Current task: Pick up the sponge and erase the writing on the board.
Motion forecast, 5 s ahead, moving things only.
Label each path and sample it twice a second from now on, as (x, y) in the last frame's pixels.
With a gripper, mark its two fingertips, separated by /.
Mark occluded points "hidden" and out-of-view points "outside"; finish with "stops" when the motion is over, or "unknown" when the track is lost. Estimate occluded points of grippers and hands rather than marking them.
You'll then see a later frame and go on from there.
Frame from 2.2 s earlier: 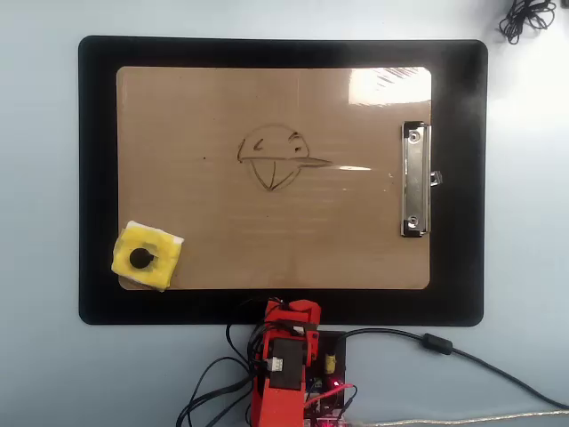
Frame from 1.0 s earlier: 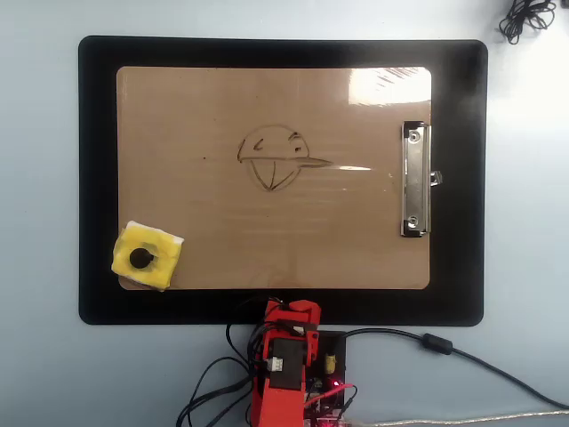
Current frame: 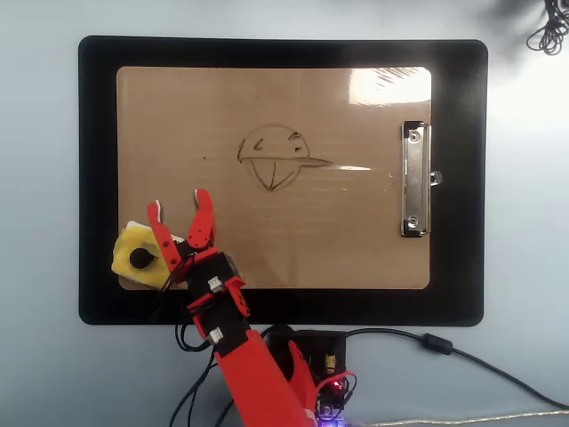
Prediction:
yellow sponge with black knob: (147, 256) (147, 256) (147, 256) (146, 255) (146, 255) (147, 258) (149, 261) (211, 220) (299, 187) (324, 161) (334, 149)
red robot gripper: (156, 202)/(197, 189) (136, 234)/(169, 212) (116, 265)/(140, 235) (124, 265)/(148, 233) (126, 264)/(146, 236) (129, 267)/(145, 241) (132, 270)/(146, 247) (197, 218)/(217, 208) (285, 181)/(309, 181) (319, 146)/(337, 148) (334, 129)/(350, 133)

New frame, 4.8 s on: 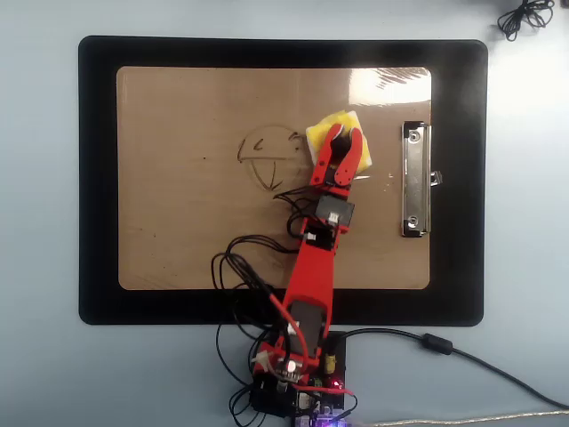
yellow sponge with black knob: (339, 145) (325, 161) (303, 198) (296, 181) (288, 156) (285, 173) (282, 187) (279, 172) (269, 193) (262, 167) (255, 142)
red robot gripper: (339, 125)/(355, 129) (325, 141)/(340, 144) (300, 177)/(314, 179) (291, 160)/(306, 161) (283, 134)/(298, 134) (280, 154)/(295, 154) (277, 166)/(291, 166) (274, 153)/(288, 153) (261, 174)/(276, 173) (255, 148)/(270, 147) (247, 122)/(263, 122)

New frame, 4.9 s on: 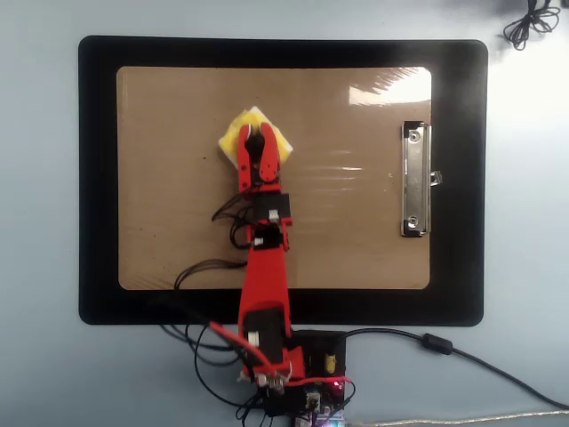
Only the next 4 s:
yellow sponge with black knob: (255, 144) (252, 134) (250, 125) (247, 115) (184, 211) (151, 246) (148, 248) (151, 255) (153, 262)
red robot gripper: (248, 125)/(263, 124) (245, 114)/(260, 113) (242, 104)/(257, 102) (238, 93)/(253, 92) (168, 195)/(181, 187) (132, 233)/(144, 223) (157, 249)/(169, 241) (210, 278)/(222, 272) (262, 307)/(274, 304)

